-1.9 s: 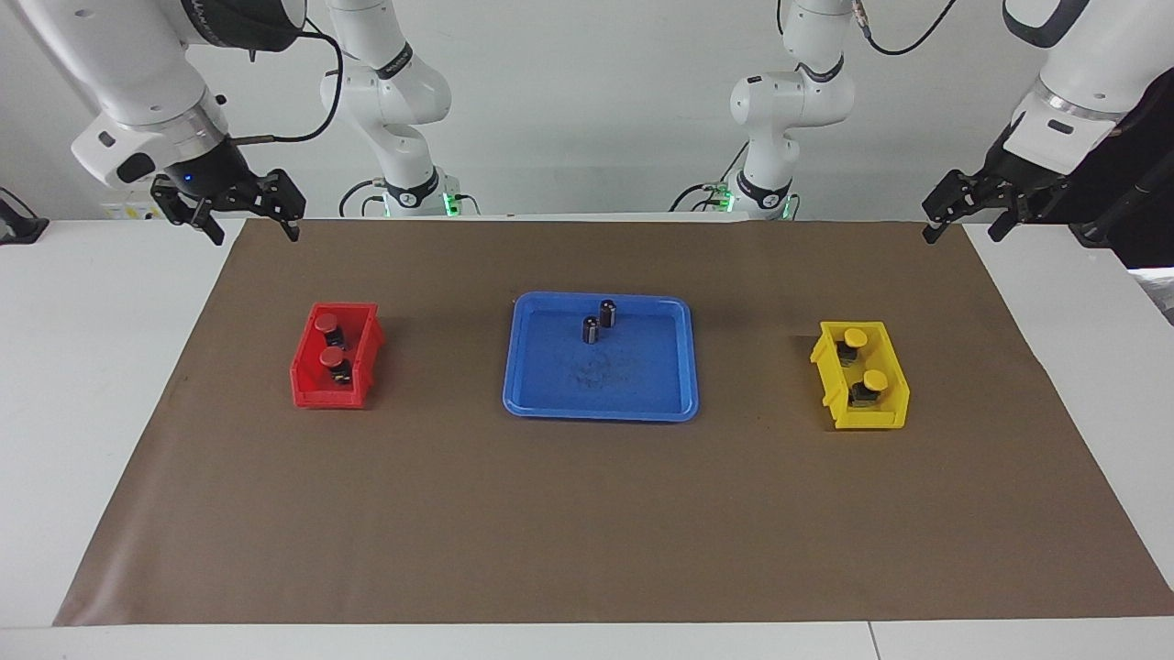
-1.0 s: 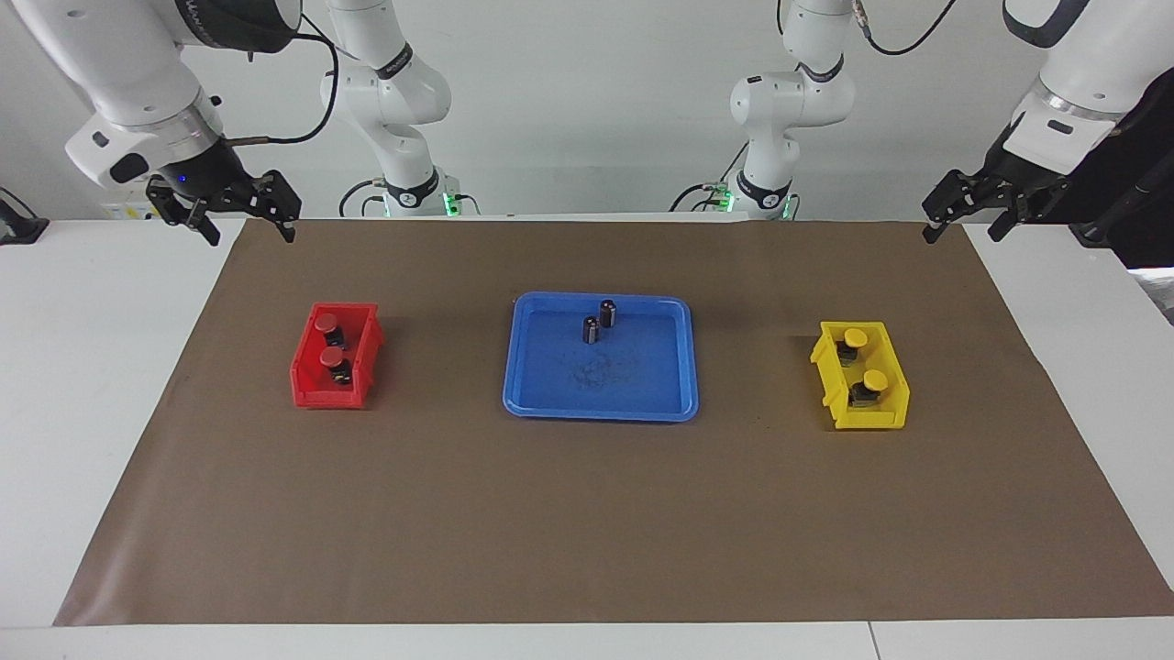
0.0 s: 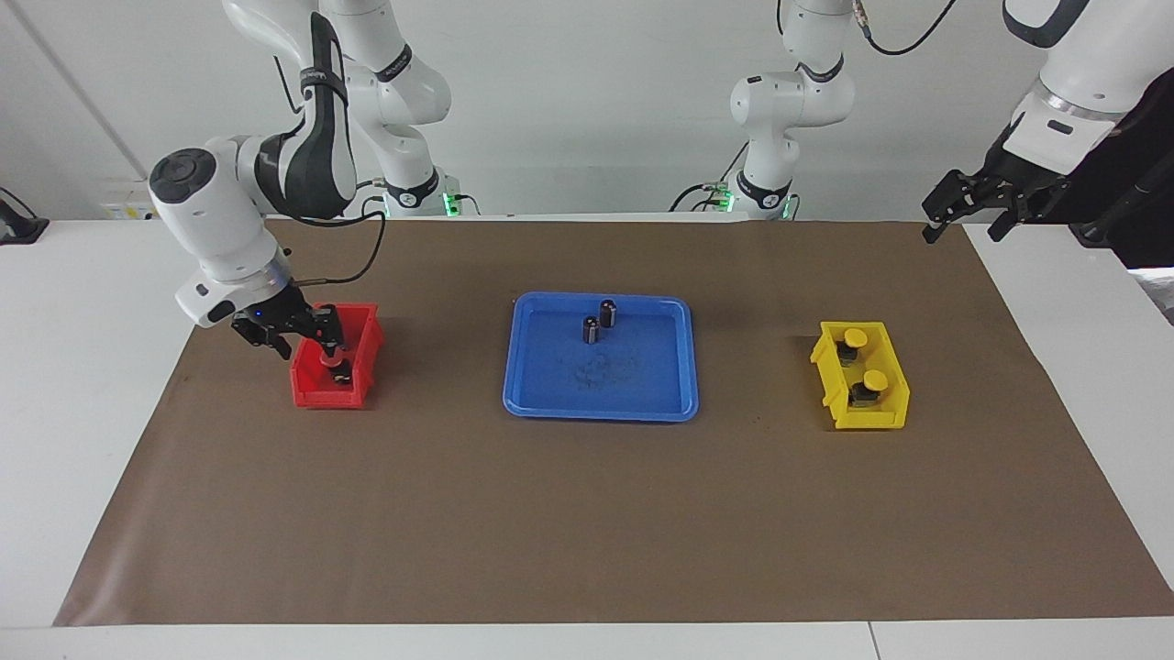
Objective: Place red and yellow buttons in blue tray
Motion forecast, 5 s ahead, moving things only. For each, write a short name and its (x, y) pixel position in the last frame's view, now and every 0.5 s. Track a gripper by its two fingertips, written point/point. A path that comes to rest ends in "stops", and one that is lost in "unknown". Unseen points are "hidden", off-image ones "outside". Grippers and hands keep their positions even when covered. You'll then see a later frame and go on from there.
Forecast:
red push button: (336, 365) (336, 365) (336, 365) (336, 365) (336, 365) (340, 356) (407, 349) (576, 367) (588, 369) stops
robot's left gripper: (933, 239)/(994, 236) (933, 239)/(994, 236) (933, 239)/(994, 236) (933, 239)/(994, 236) (933, 239)/(994, 236) (931, 239)/(992, 236) (925, 264)/(981, 260) (898, 334)/(938, 330) (876, 371)/(911, 367) (868, 383)/(902, 379) (862, 389)/(891, 386)
robot's right gripper: (289, 356)/(330, 354) (306, 364)/(341, 362) (312, 364)/(345, 363) (315, 364)/(347, 362) (321, 364)/(345, 363) (313, 350)/(337, 348) (396, 345)/(423, 346) (569, 366)/(593, 368) (577, 370)/(599, 372) (577, 366)/(616, 368) (490, 363)/(537, 357)

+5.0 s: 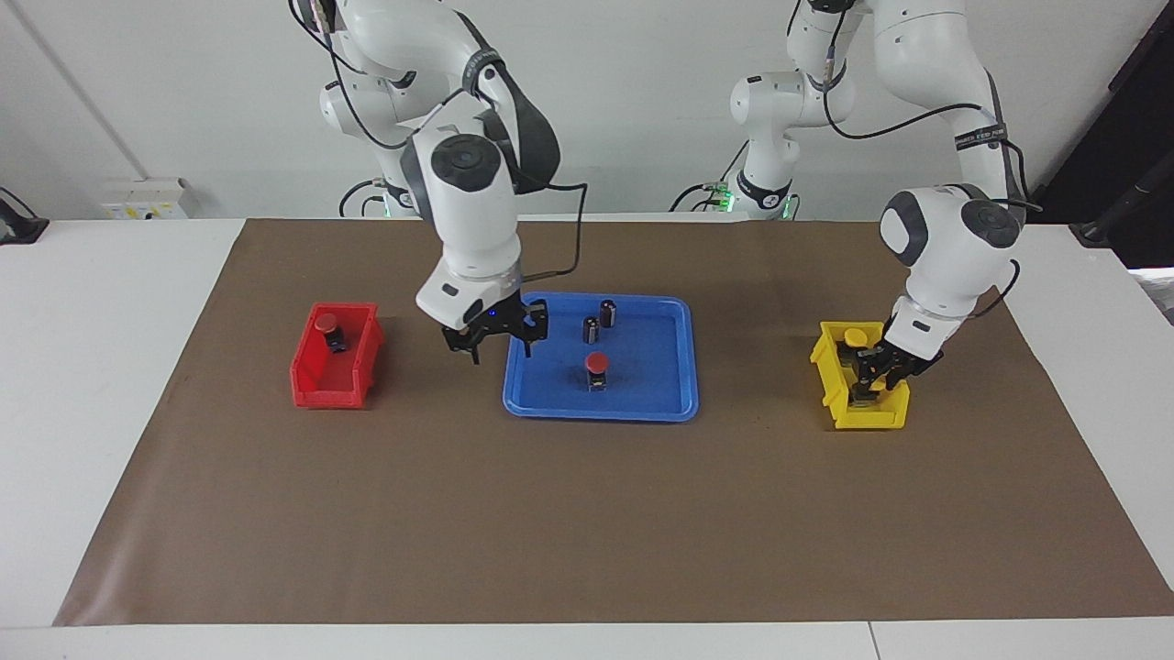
red push button: (330, 332) (330, 332) (330, 332) (330, 332) (330, 332) (329, 332) (328, 332) (330, 330) (327, 326) (390, 319) (506, 334)
yellow push button: (869, 387) (878, 362) (734, 361) (650, 364) (633, 363) stops
robot's left gripper: (863, 389)/(890, 387) (878, 362)/(902, 360) (726, 361)/(749, 358) (633, 363)/(655, 362) (618, 368)/(650, 365) (649, 349)/(682, 343) (828, 340)/(879, 331) (869, 354)/(907, 348) (849, 340)/(883, 337) (840, 343)/(874, 340) (844, 344)/(869, 343)
robot's right gripper: (477, 360)/(524, 353) (359, 340)/(405, 324) (317, 347)/(356, 324) (312, 338)/(345, 312) (315, 338)/(344, 314) (315, 338)/(339, 317) (314, 337)/(337, 317) (320, 335)/(337, 321) (317, 333)/(335, 318) (375, 315)/(397, 300) (513, 339)/(535, 328)

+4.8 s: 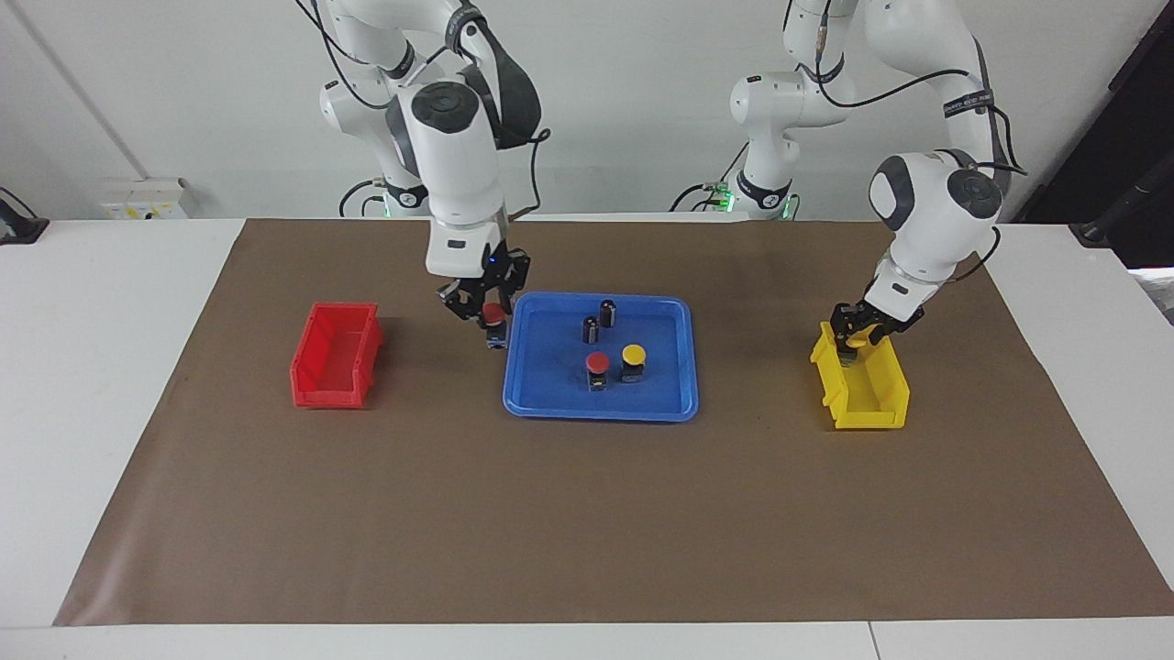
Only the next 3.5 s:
red push button: (493, 325) (530, 351) (545, 365) stops
yellow push button: (851, 345) (853, 346) (882, 322) (849, 320) (753, 340) (684, 359) (671, 368) (671, 368)
robot's left gripper: (841, 344)/(873, 342) (850, 345)/(871, 343) (868, 325)/(891, 324) (872, 306)/(897, 305) (716, 336)/(740, 334) (670, 363)/(692, 361) (661, 369)/(682, 367) (656, 367)/(687, 365)
robot's right gripper: (479, 324)/(501, 312) (528, 354)/(549, 343) (539, 368)/(558, 356) (536, 370)/(559, 356) (471, 361)/(524, 338) (334, 318)/(401, 305) (231, 272)/(299, 269) (179, 232)/(246, 235)

